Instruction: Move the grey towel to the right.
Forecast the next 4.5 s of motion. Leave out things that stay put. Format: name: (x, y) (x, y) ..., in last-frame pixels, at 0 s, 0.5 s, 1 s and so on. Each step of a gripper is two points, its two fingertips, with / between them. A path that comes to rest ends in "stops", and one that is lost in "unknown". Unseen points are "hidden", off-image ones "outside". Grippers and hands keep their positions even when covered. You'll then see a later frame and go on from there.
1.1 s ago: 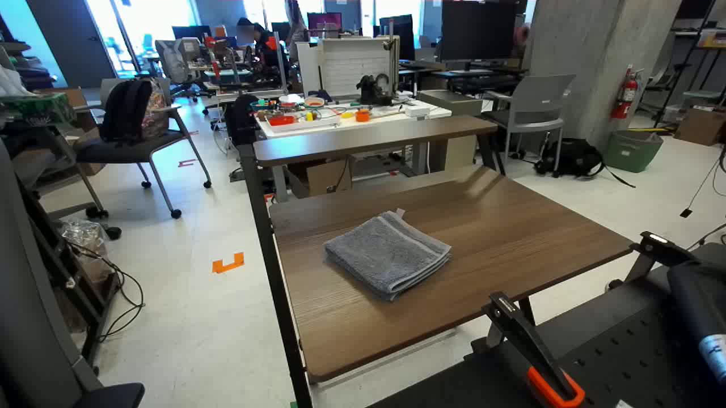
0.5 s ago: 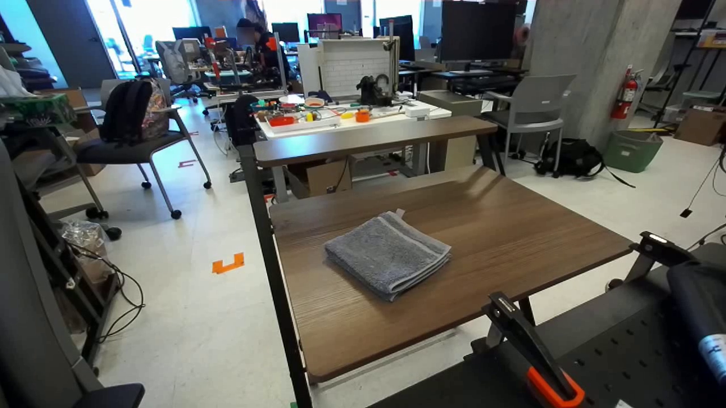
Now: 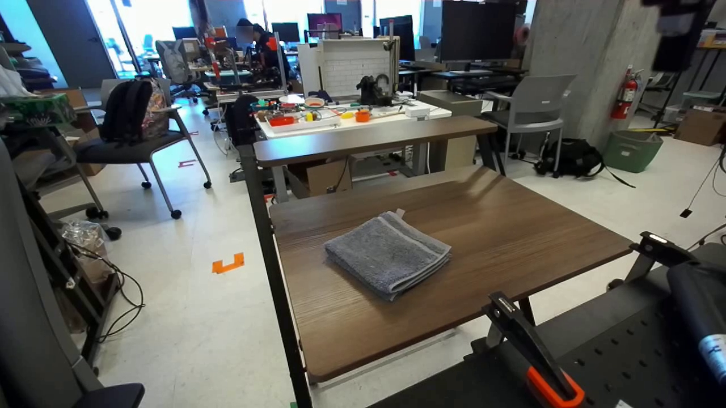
folded grey towel: (387, 254) (387, 254) (387, 254) (387, 254) (387, 254) (387, 254) (387, 254) (394, 251) (414, 241) (428, 235)
gripper: outside/(675, 70) (560, 134)/(488, 147) (472, 202)/(413, 209) (461, 208)/(405, 215) (458, 219)/(404, 226) (420, 231)/(370, 234) (398, 237)/(351, 237) (399, 238)/(355, 238) (416, 230)/(374, 230) (449, 221)/(409, 220)

